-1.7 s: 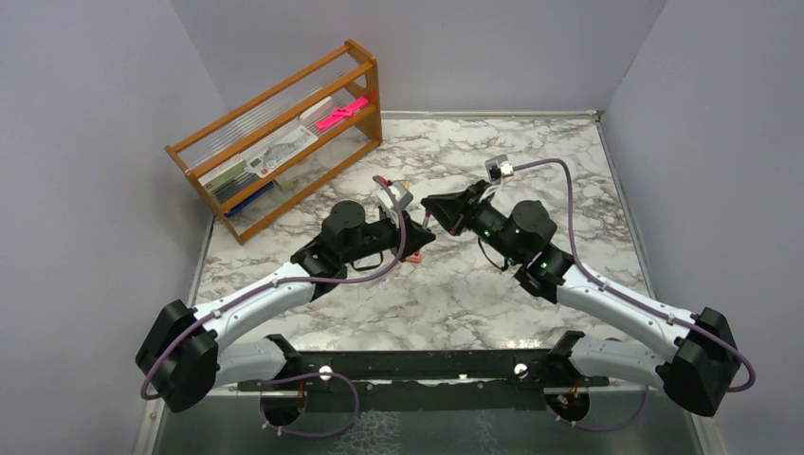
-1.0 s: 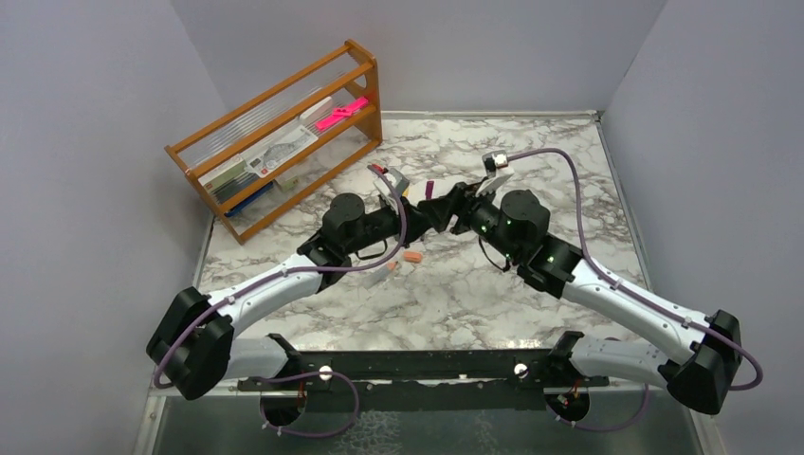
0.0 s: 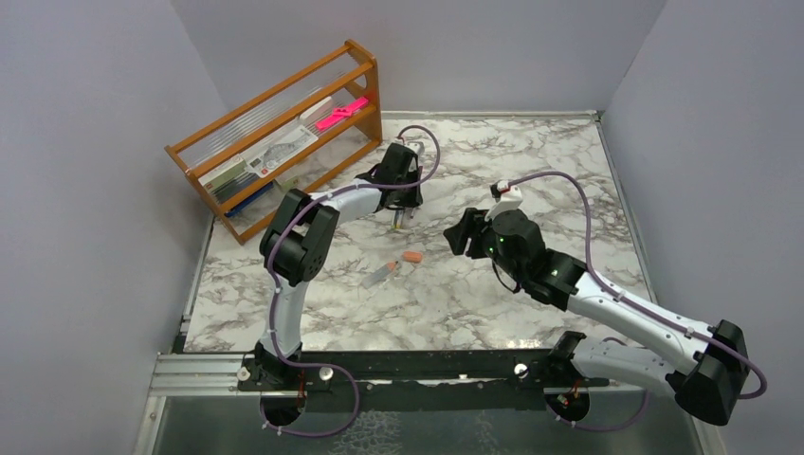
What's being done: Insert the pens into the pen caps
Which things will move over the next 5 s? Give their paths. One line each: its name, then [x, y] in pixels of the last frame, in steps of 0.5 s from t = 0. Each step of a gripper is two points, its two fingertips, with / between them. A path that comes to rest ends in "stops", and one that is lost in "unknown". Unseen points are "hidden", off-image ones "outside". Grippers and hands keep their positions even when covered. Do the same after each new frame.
white pen with purple cap: [418, 189] [418, 200] stops
robot's left gripper: [418, 201]/[420, 201] [414, 207]/[419, 207] [410, 209]/[417, 210] [369, 220]/[390, 224] [354, 245]/[359, 245] [372, 271]/[375, 271] [363, 269]/[387, 273] [371, 265]/[395, 272] [370, 276]/[386, 280] [379, 277]/[385, 278] [396, 256]/[402, 258]
robot's right gripper: [446, 230]/[466, 229] [446, 232]/[466, 230] [434, 243]/[454, 240] [399, 253]/[413, 248] [392, 272]/[395, 271] [386, 272]/[389, 271] [392, 265]/[403, 262] [431, 261]/[443, 259] [440, 259]/[452, 258] [433, 257]/[446, 257] [409, 245]/[426, 246]

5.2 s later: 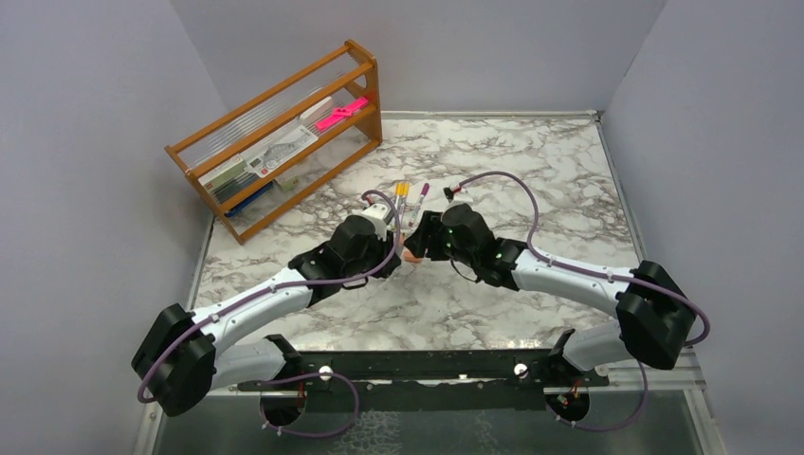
orange pen cap: [412, 256] [412, 256] [412, 256] hidden hidden hidden [412, 256] [410, 248] [404, 233] stops
grey highlighter with orange tip: hidden hidden hidden [408, 249] [417, 246] [387, 239] [363, 234] [361, 238] stops
robot's left gripper: [393, 259]/[399, 261] [392, 257]/[398, 260] [397, 255]/[402, 258] [405, 249]/[422, 261] [435, 261]/[438, 265] [416, 243]/[419, 245] [377, 242]/[381, 242] [374, 245]/[378, 245] [373, 247]/[377, 247] stops
robot's right gripper: [407, 241]/[424, 241] [399, 241]/[415, 241] [393, 244]/[402, 243] [410, 238]/[413, 237] [416, 243]/[418, 240] [415, 235]/[437, 226] [423, 265]/[425, 264] [410, 254]/[412, 254] [403, 232]/[413, 231] [396, 224]/[411, 223] [403, 225]/[407, 224]

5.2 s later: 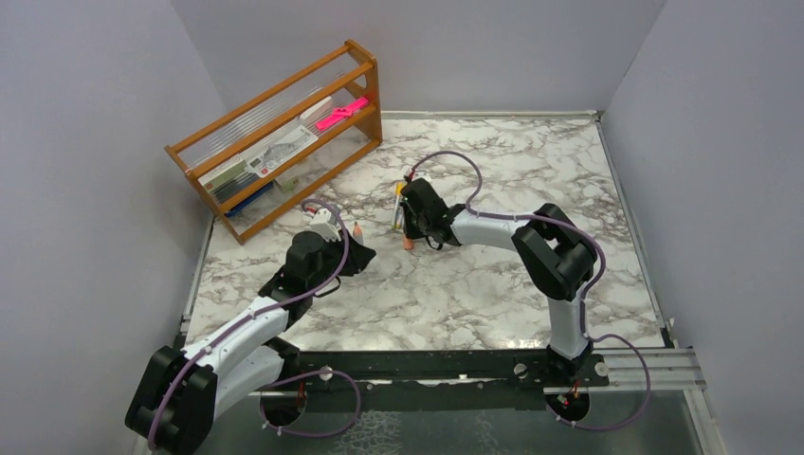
orange pen cap: [408, 241] [409, 248] [410, 251] hidden hidden hidden [404, 211] [403, 212] [404, 214] [405, 214] hidden
grey highlighter with orange tip: [357, 240] [356, 242] [356, 243] [379, 250] [400, 245] [405, 239] [406, 239] [405, 240] [404, 239] [406, 235] [405, 227]
robot's left gripper: [370, 251]/[374, 251] [370, 253]/[374, 253] [369, 254]/[373, 254] [384, 258]/[387, 259] [414, 264]/[417, 265] [421, 251]/[424, 252] [421, 252]/[424, 252] [420, 254]/[423, 254] [418, 255]/[422, 256] [422, 248]/[425, 248] [420, 239]/[424, 239]
robot's right gripper: [405, 230]/[407, 229] [402, 239]/[415, 236] [406, 248]/[418, 245] [410, 242]/[416, 241] [404, 202]/[410, 201] [405, 207]/[411, 207] stops

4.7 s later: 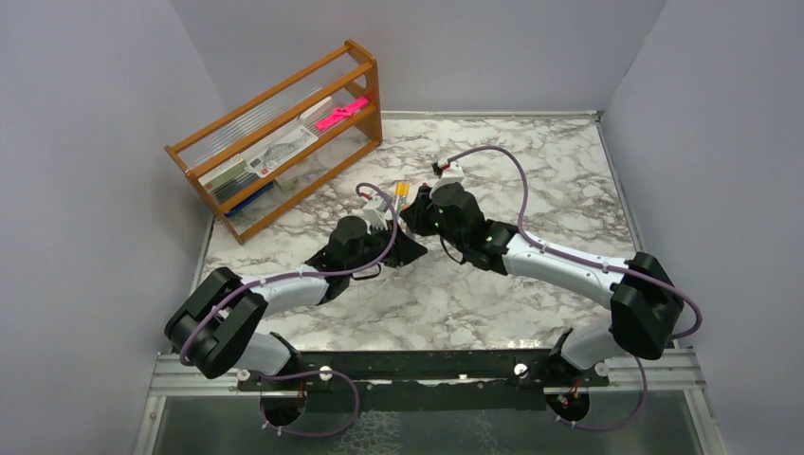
orange pen cap: [406, 214] hidden [406, 197] [407, 191] [403, 177] [413, 181] [434, 199] [440, 209] stops
grey highlighter with orange tip: [407, 233] [403, 222] [407, 215] [406, 210] [403, 197] [412, 199] [430, 216] [436, 224] stops
robot's left gripper: [422, 247]/[426, 247] [420, 235]/[423, 236] [424, 225]/[427, 226] [423, 217]/[427, 219] [416, 201]/[419, 203] [424, 206]/[427, 209] [445, 229]/[446, 233] [451, 239]/[450, 244] stops
robot's right gripper: [403, 213]/[409, 213] [401, 206]/[408, 205] [404, 198]/[411, 197] [407, 192]/[413, 190] [402, 207]/[415, 202] [423, 206]/[443, 195] [445, 203]/[455, 187] [438, 209]/[443, 195] [437, 207]/[440, 197] stops

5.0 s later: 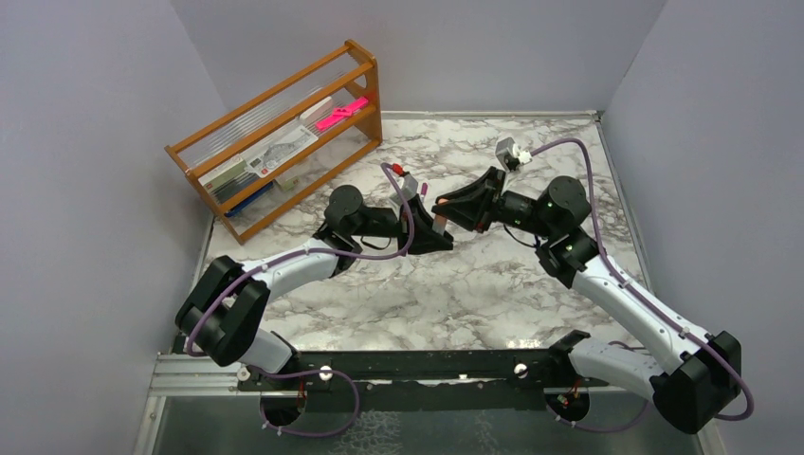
orange pen cap: [441, 210] [451, 202] [456, 197] [456, 197] [458, 192] [457, 196] [449, 205] [432, 184] hidden hidden hidden
grey highlighter with orange tip: [438, 226] [447, 219] [451, 214] [451, 213] [453, 209] [452, 212] [445, 222] [430, 199] hidden hidden hidden
robot's left gripper: [454, 239]/[454, 244] [463, 232]/[462, 236] [467, 226]/[465, 230] [464, 230]/[463, 234] [467, 222]/[464, 226] [462, 237]/[461, 241] [460, 238]/[460, 241] [427, 205]/[431, 206] [418, 218]/[423, 219] [417, 217]/[424, 219] [412, 204]/[435, 210]
robot's right gripper: [435, 204]/[437, 199] [442, 200]/[444, 194] [446, 196]/[448, 190] [444, 200]/[447, 195] [447, 193]/[450, 188] [452, 203]/[455, 198] [473, 209]/[494, 194] [471, 226]/[491, 216] [469, 230]/[488, 220] [467, 234]/[486, 225] [465, 238]/[485, 229]

